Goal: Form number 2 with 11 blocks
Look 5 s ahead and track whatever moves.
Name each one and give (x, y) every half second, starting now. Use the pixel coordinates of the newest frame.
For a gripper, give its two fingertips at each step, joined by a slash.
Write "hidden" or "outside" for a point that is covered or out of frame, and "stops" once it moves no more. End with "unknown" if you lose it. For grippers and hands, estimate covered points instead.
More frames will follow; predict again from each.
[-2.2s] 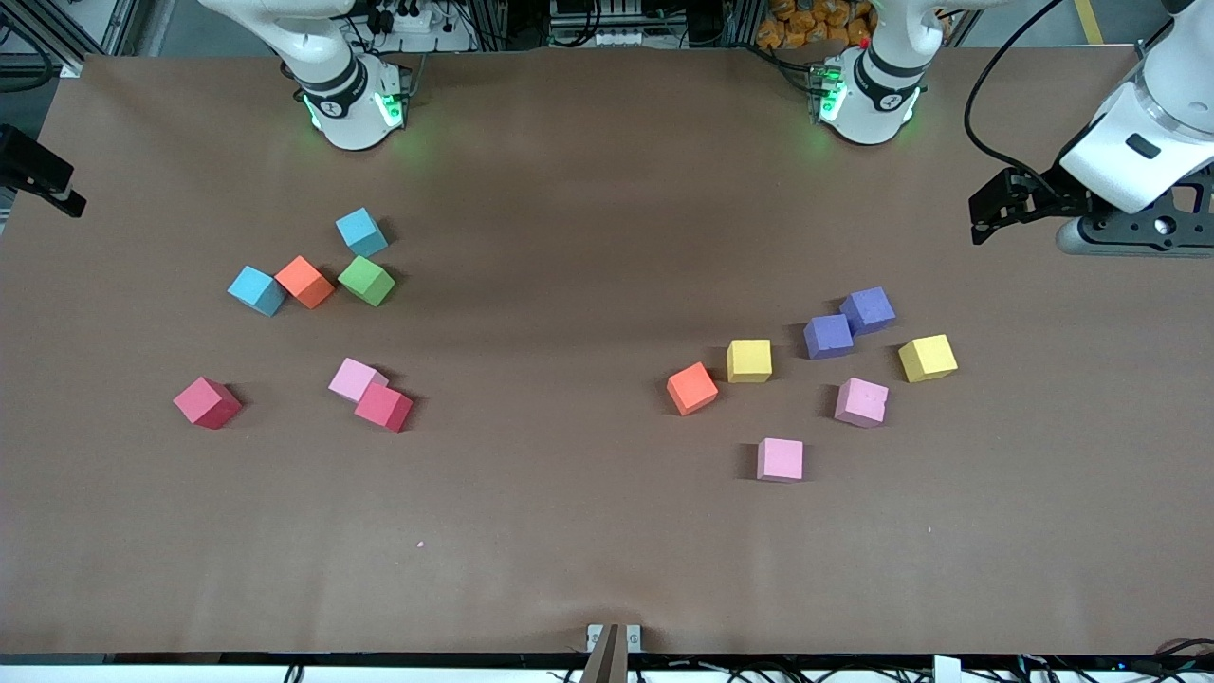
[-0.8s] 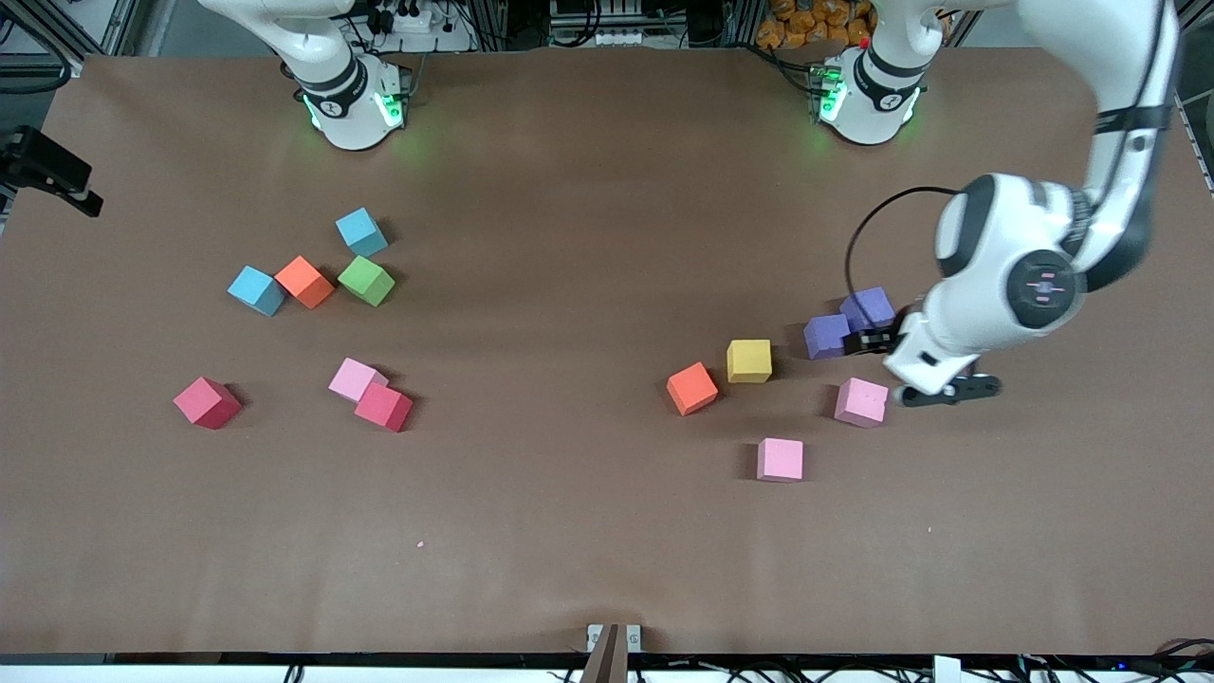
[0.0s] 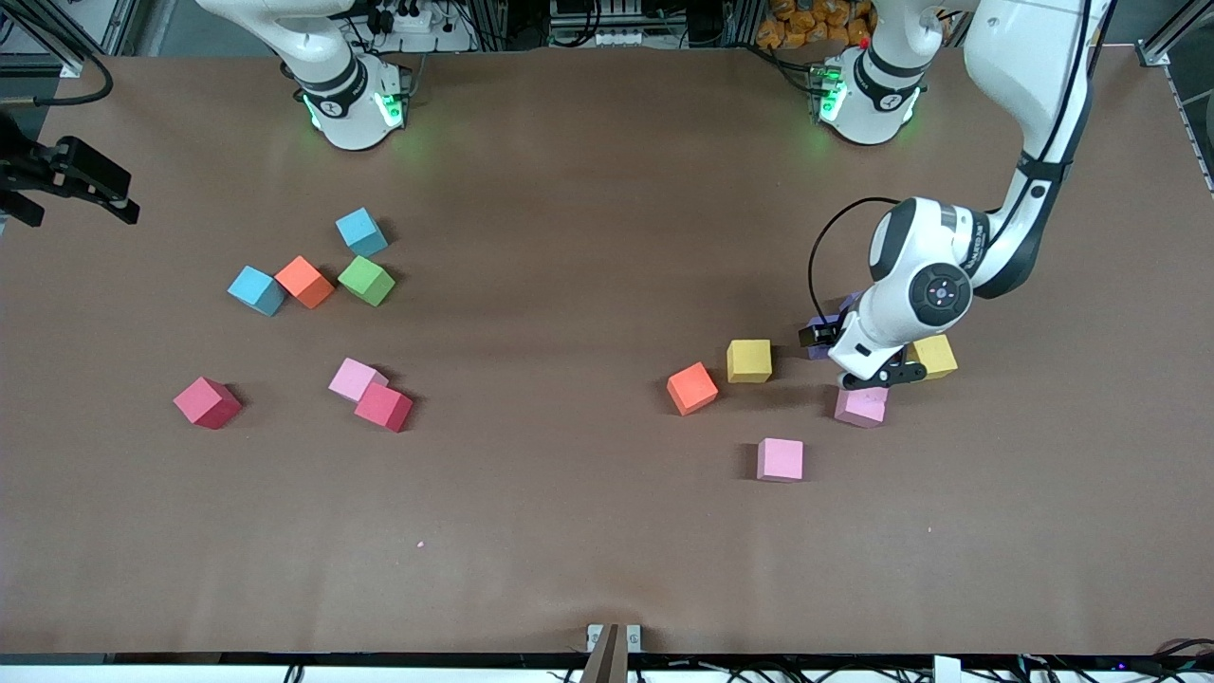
purple block: (827, 336) (827, 336) (807, 335) hidden hidden hidden hidden hidden (580, 230) stops
robot's left gripper: (811, 343)/(860, 335) (804, 342)/(851, 335) (804, 347)/(834, 342) (708, 304)/(740, 298) (599, 262)/(629, 259) (568, 225)/(596, 223) (565, 232)/(594, 230) (572, 245)/(620, 237) (700, 336)/(749, 320) (712, 343)/(763, 336) (745, 364)/(796, 361)
robot's right gripper: (46, 219)/(134, 217) (40, 220)/(129, 219) (40, 221)/(128, 219) (53, 224)/(141, 221) (82, 247)/(167, 243) (99, 267)/(180, 263) (163, 317)/(236, 310) (229, 352)/(295, 343) (271, 409)/(329, 393) (311, 430)/(360, 399) (346, 429)/(385, 391)

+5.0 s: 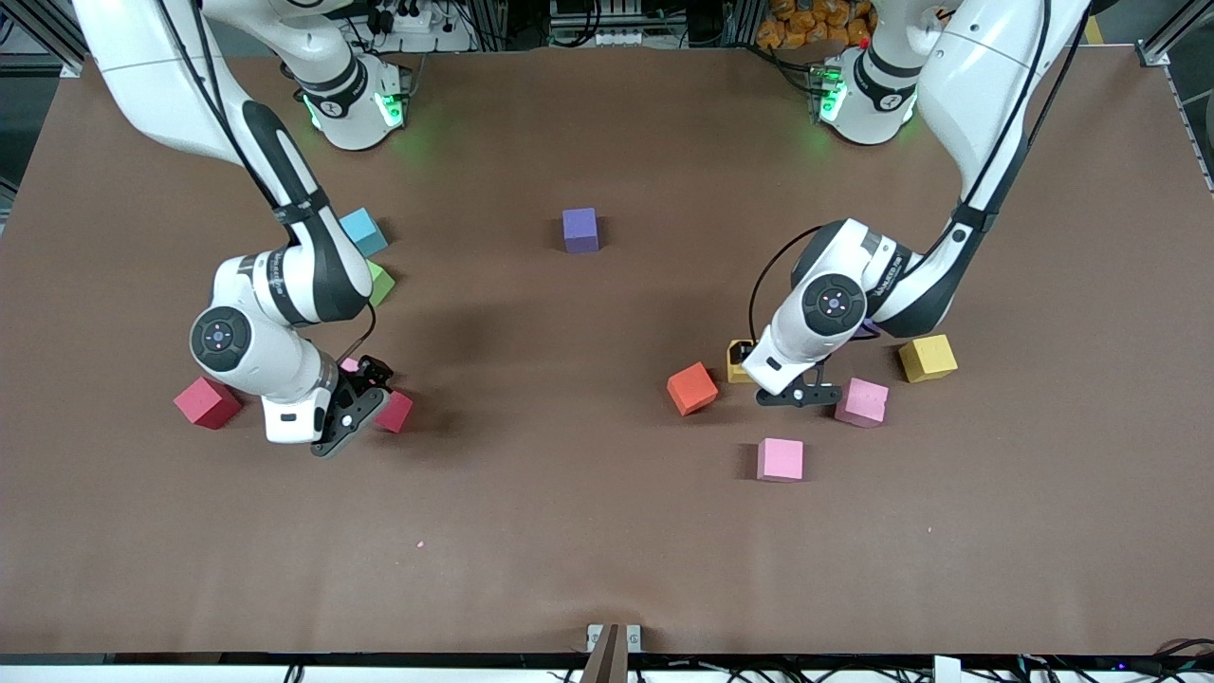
yellow block: (749, 360) hidden hidden (737, 353) (710, 329) (644, 268) (626, 238) (619, 230) (615, 230) stops
red block: (383, 408) (383, 408) (383, 408) (386, 407) (400, 398) (437, 369) (426, 340) (460, 320) stops
robot's left gripper: (745, 363)/(795, 360) (733, 367)/(784, 363) (714, 365)/(763, 361) (724, 372)/(756, 366) (704, 342)/(731, 322) (643, 279)/(656, 251) (628, 248)/(628, 218) (622, 244)/(622, 214) (617, 244)/(619, 216) (614, 243)/(615, 216) (609, 252)/(612, 219)
robot's right gripper: (345, 429)/(385, 391) (357, 427)/(392, 387) (372, 432)/(405, 392) (377, 430)/(399, 405) (397, 411)/(425, 390) (431, 384)/(454, 358) (410, 365)/(427, 334) (465, 339)/(475, 308) (467, 326)/(472, 295) stops

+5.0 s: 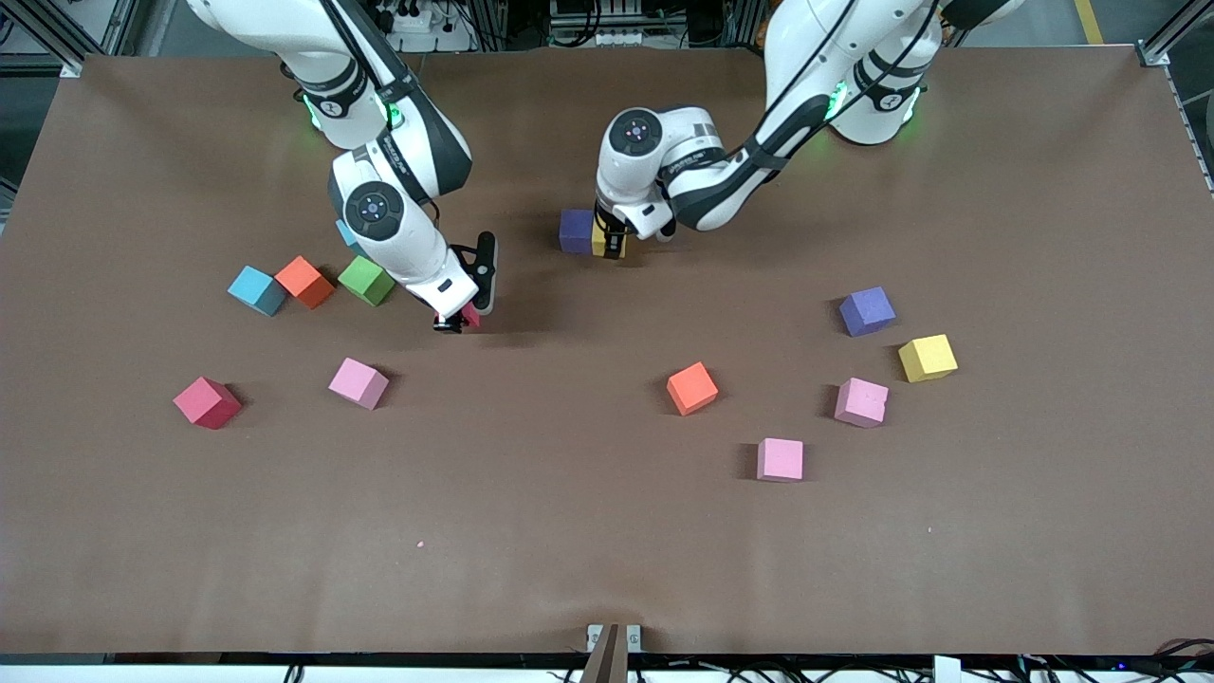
red block: (463, 313) (476, 298) (509, 264) (525, 248) (534, 243) (543, 239) stops
robot's left gripper: (609, 252)/(612, 221) (615, 252)/(622, 210) (648, 319)/(658, 274) (672, 393)/(702, 355) (680, 414)/(719, 384) (676, 409)/(717, 383) (670, 401)/(711, 376) (676, 401)/(703, 384) (681, 399)/(710, 383) (665, 382)/(695, 368) (673, 379)/(703, 367)
robot's right gripper: (462, 324)/(465, 293) (474, 311)/(477, 281) (510, 277)/(513, 248) (534, 252)/(536, 224) (543, 254)/(545, 226) (545, 254)/(546, 226) (544, 254)/(547, 226) (545, 251)/(547, 224) (547, 248)/(549, 221) (547, 249)/(549, 220) (543, 250)/(545, 208)

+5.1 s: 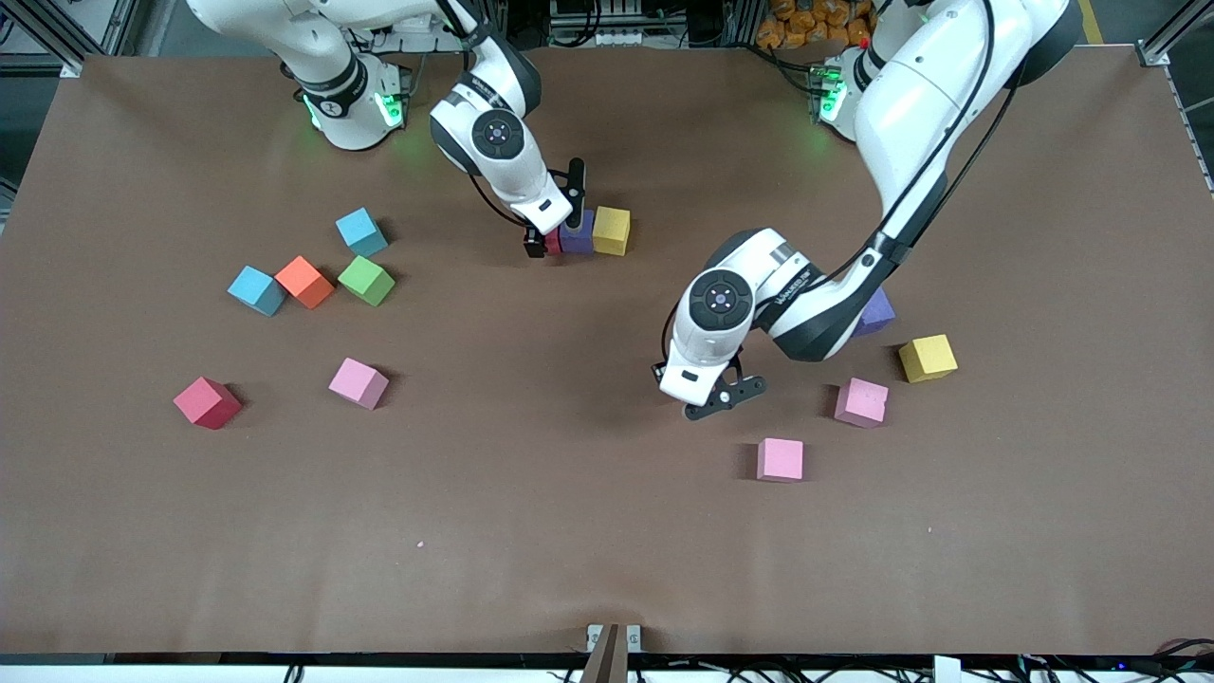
orange block: hidden hidden hidden (629, 307) (609, 276) (605, 263) stops
pink block: (358, 383) (358, 383) (358, 383) (358, 383) (358, 383) (358, 383) (359, 384) (360, 384) (360, 385) (369, 384) (400, 375)
robot's left gripper: (674, 380)/(705, 367) (671, 375)/(703, 364) (652, 354)/(684, 345) (604, 304)/(636, 301) (597, 285)/(629, 286) (597, 272)/(627, 273) (591, 264)/(621, 266) (588, 261)/(622, 264) (601, 306)/(650, 301) (701, 393)/(753, 378) (747, 432)/(799, 421)
robot's right gripper: (542, 250)/(545, 207) (542, 247)/(544, 203) (490, 246)/(500, 200) (344, 307)/(380, 263) (308, 361)/(345, 319) (324, 388)/(350, 341) (322, 403)/(346, 356) (331, 406)/(355, 361) (346, 412)/(369, 368) (353, 406)/(368, 378) (391, 392)/(413, 367)

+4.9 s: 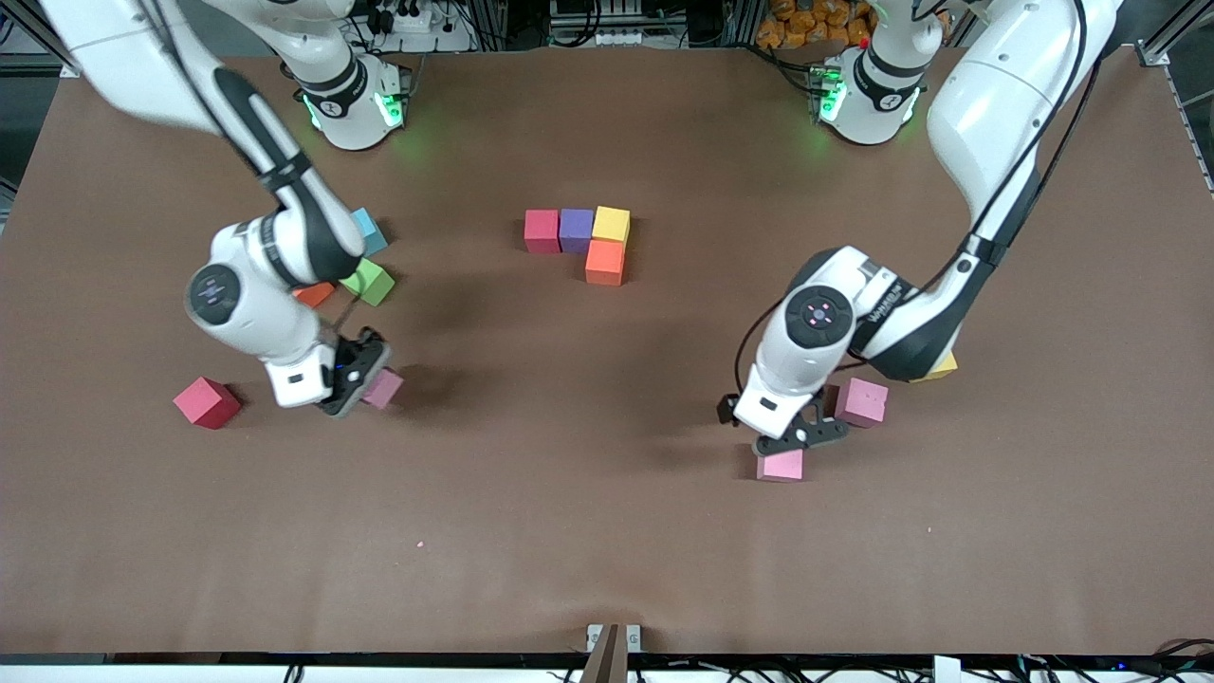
pink block: (376, 383) (467, 351) (546, 307) hidden hidden hidden hidden hidden hidden hidden hidden
pink block: (780, 459) (780, 459) (780, 459) (780, 459) (781, 459) (785, 459) (779, 442) (764, 430) (748, 420) (733, 409) (730, 408)
robot's left gripper: (736, 422)/(788, 410) (756, 440)/(810, 436) (762, 455)/(815, 455) (758, 462)/(809, 462) (761, 467)/(799, 466) (771, 471)/(803, 465) (764, 451)/(796, 440) (755, 434)/(783, 415) (749, 430)/(773, 407) (731, 423)/(751, 396) (728, 419)/(746, 392)
robot's right gripper: (366, 400)/(386, 373) (456, 361)/(484, 343) (531, 315)/(563, 308) (570, 323)/(601, 322) (581, 320)/(611, 320) (581, 311)/(610, 312) (583, 305)/(612, 305) (585, 305)/(615, 304) (586, 302)/(615, 302) (588, 301)/(616, 300) (575, 299)/(622, 298)

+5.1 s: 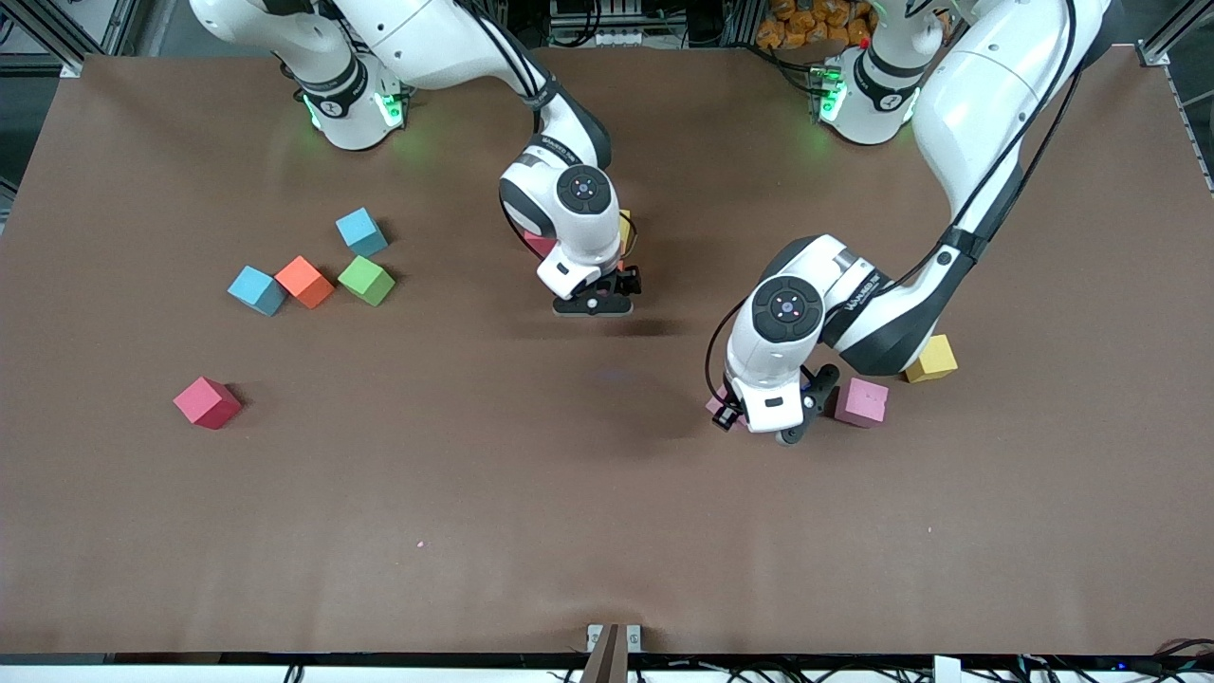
pink block: (730, 408) (724, 400) (682, 379) (603, 318) (568, 293) stops
robot's left gripper: (728, 419)/(746, 392) (729, 418)/(745, 389) (685, 393)/(697, 362) (598, 326)/(605, 296) (568, 299)/(569, 272) (569, 305)/(568, 279) (568, 305)/(568, 279) (567, 315)/(567, 272) (563, 311)/(563, 266) (643, 356)/(641, 304) (797, 408)/(800, 350)
robot's right gripper: (575, 299)/(622, 299) (566, 313)/(617, 314) (450, 336)/(507, 334) (329, 373)/(384, 356) (267, 387)/(320, 361) (198, 405)/(249, 376) (177, 416)/(225, 383) (182, 420)/(229, 388) (182, 422)/(227, 389) (192, 420)/(220, 399) (220, 431)/(246, 405)

